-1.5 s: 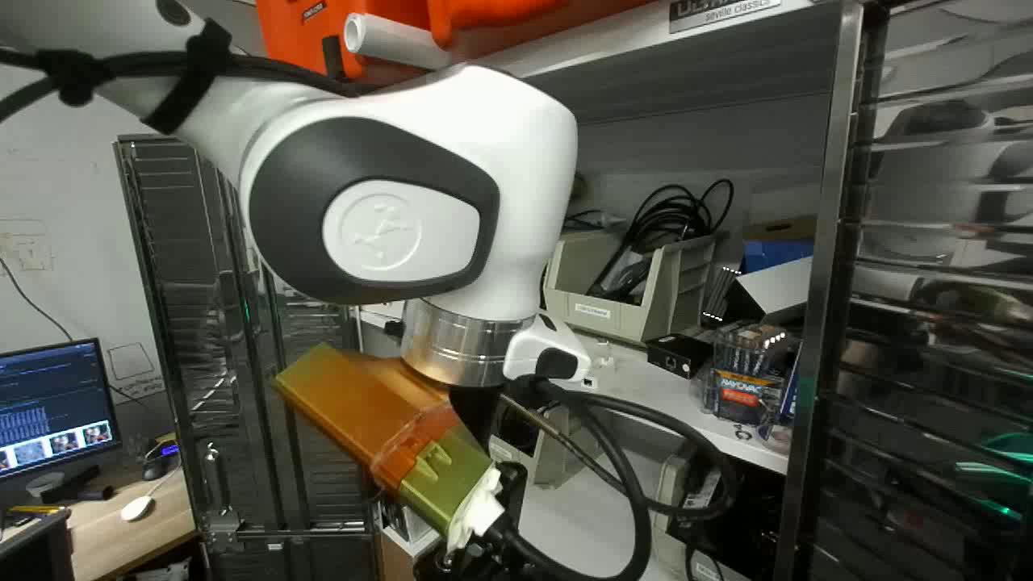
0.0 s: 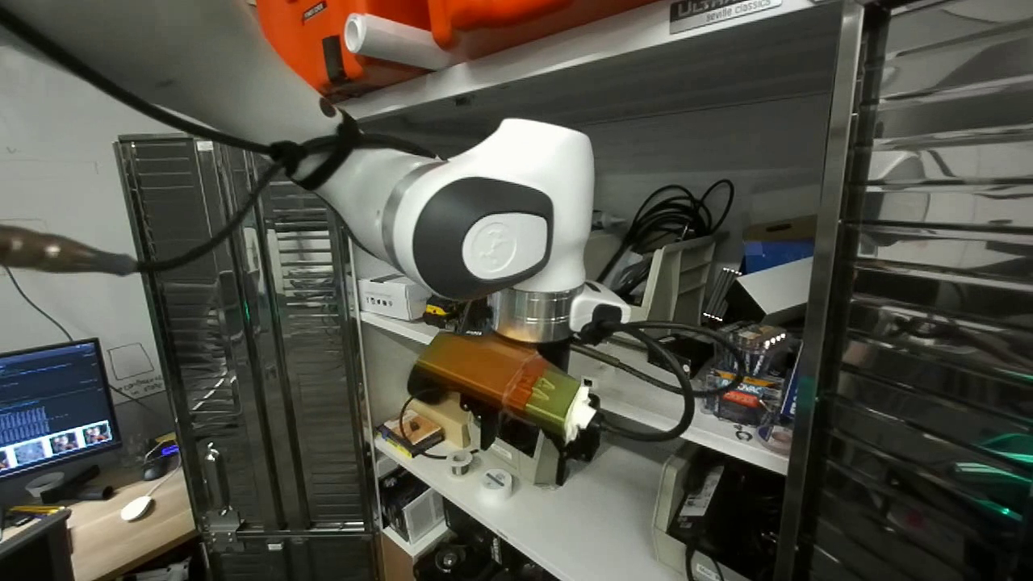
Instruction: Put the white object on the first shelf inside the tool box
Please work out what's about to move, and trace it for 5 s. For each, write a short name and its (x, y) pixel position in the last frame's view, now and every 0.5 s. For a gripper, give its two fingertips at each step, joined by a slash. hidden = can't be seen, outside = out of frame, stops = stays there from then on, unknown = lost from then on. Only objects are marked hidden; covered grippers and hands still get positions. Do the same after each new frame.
small white adapter: hidden hidden hidden (599, 369) (598, 367) (597, 363) (594, 349) (584, 329) (579, 324) hidden hidden
gripper: (559, 479)/(489, 449) (608, 409)/(540, 388) (624, 384)/(558, 367) (626, 377)/(565, 363) (620, 383)/(571, 375) (609, 386)/(589, 384) (615, 365)/(595, 364) (588, 353)/(568, 352) (599, 333)/(581, 333) (593, 291)/(577, 293) (625, 234)/(608, 236)

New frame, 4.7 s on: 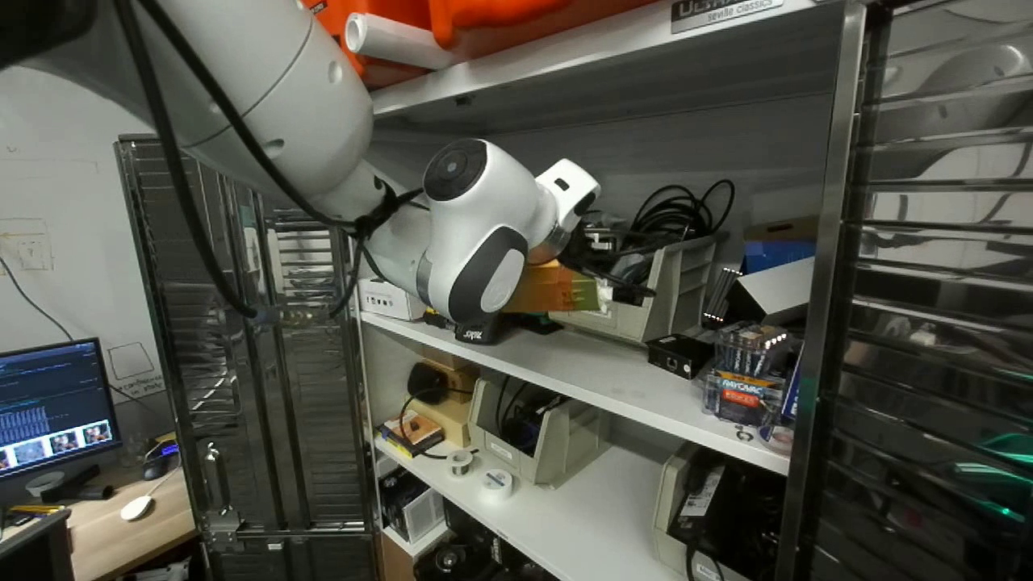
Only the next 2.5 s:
gripper: (600, 268)/(583, 269) (636, 235)/(620, 237) (644, 243)/(614, 246) (646, 233)/(595, 238) (609, 271)/(554, 269) (567, 326)/(497, 310)

